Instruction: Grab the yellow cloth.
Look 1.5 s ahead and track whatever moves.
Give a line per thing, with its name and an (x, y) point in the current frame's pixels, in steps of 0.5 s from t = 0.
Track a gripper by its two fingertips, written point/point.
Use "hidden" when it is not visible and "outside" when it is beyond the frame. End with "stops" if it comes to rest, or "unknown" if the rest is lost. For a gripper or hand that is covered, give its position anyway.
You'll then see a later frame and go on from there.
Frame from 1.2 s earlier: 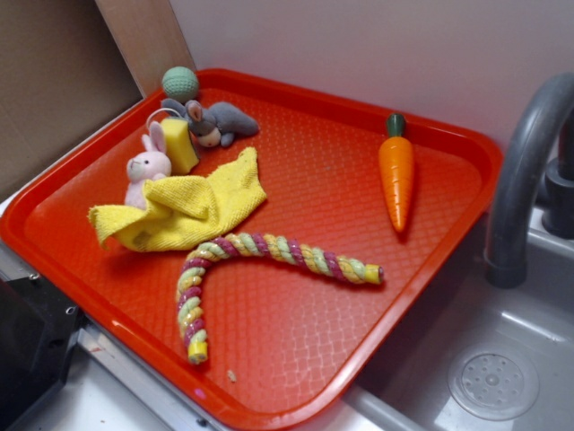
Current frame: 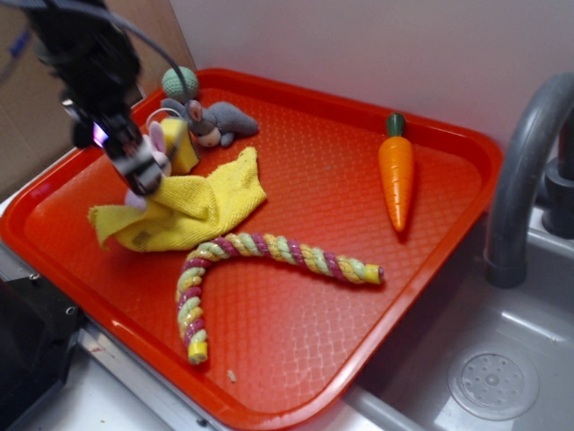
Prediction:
yellow cloth: (187, 210) (186, 206) (167, 209) (99, 154)
pink plush bunny: (147, 174) (168, 178) (166, 177) (165, 181)
yellow sponge: (178, 145) (185, 140) stops
black robot gripper: (148, 191)/(133, 171) (186, 237)/(172, 216) (153, 207)/(143, 191) (76, 122)/(68, 110)

